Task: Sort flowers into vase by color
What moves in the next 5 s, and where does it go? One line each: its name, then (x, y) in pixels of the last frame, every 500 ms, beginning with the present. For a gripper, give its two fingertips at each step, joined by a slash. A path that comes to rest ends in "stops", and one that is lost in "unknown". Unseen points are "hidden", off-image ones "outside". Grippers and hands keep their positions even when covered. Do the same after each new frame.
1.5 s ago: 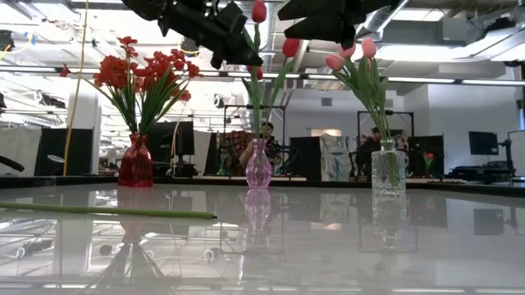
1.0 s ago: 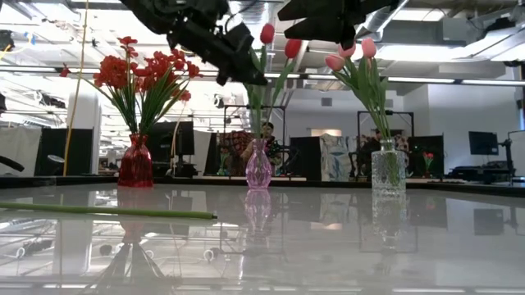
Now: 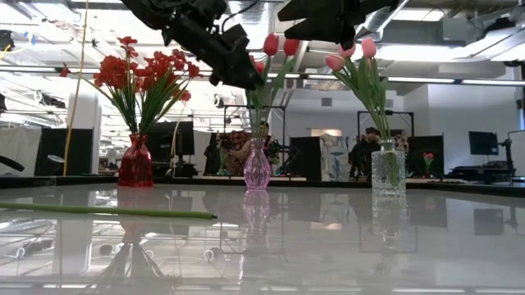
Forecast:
red tulip with green stem: (98, 211) (98, 211) (98, 211) (98, 211) (98, 211) (98, 211) (96, 211) (101, 187) (124, 122) (138, 99) (146, 104)
robot's left gripper: (257, 90)/(264, 86) (229, 83)/(231, 72) outside (129, 1)/outside (6, 93)/outside (4, 176)/outside outside outside (44, 133)/(43, 133) (91, 109)/(90, 109) (92, 110)/(92, 110)
robot's right gripper: (280, 19)/(286, 36) (278, 17)/(285, 35) (277, 12)/(284, 31) outside/(248, 10) outside outside/(202, 10) outside/(205, 17) outside/(206, 19) (163, 7)/(184, 50) (124, 66)/(155, 101) (148, 102)/(178, 126)

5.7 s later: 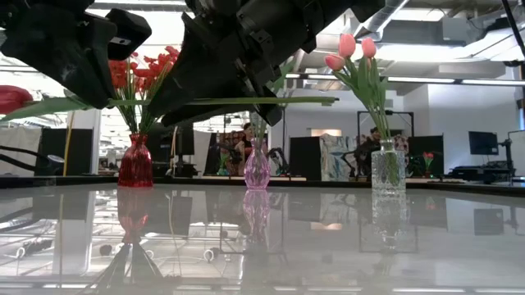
red tulip with green stem: (151, 102) (151, 103) (161, 106) (248, 45) hidden hidden hidden hidden hidden hidden (243, 21)
robot's left gripper: (107, 107)/(106, 107) (119, 105)/(99, 108) outside outside outside outside outside outside outside outside outside
robot's right gripper: (155, 108)/(169, 121) (161, 113)/(162, 115) (170, 121)/(172, 122) (247, 58)/(248, 60) outside outside outside outside outside outside (267, 33)/(275, 51)

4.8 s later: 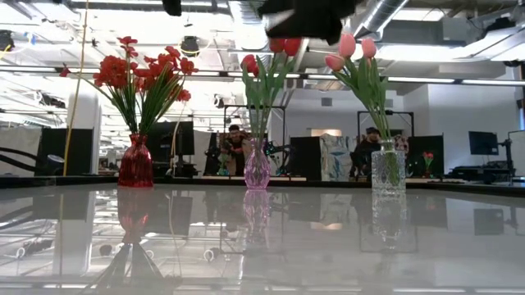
red tulip with green stem: (241, 10) (245, 40) (243, 54) (245, 60) (245, 64) (245, 65) (247, 69) (252, 78) (252, 84) (251, 93) (250, 101)
robot's left gripper: outside (250, 27)/(250, 27) (245, 46)/(245, 46) (244, 49)/(244, 49) (251, 57)/(251, 57) (249, 63)/(249, 63) (251, 68)/(251, 68) (256, 84)/(256, 84) (254, 90)/(254, 90) (260, 111)/(260, 111) (258, 106)/(263, 104)
robot's right gripper: (259, 5)/(267, 30) (290, 65)/(298, 75) (329, 46)/(331, 57) (341, 49)/(341, 57) (341, 56)/(342, 63) stops

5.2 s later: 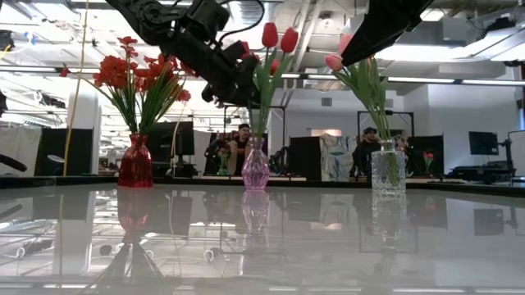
robot's left gripper: (253, 107)/(263, 104) (236, 84)/(247, 77) (234, 45)/(238, 30) outside (188, 52)/(180, 32) (157, 58)/(149, 40) (151, 90)/(146, 75) (149, 103)/(145, 89) (146, 110)/(141, 91) stops
robot's right gripper: (343, 59)/(344, 65) (340, 58)/(341, 64) (317, 27)/(322, 41) (287, 8)/(295, 27) (270, 34)/(274, 42) (321, 73)/(321, 74) (356, 89)/(356, 90) (376, 108)/(376, 109) (389, 130)/(389, 130) (400, 151)/(399, 152) (400, 151)/(399, 152)

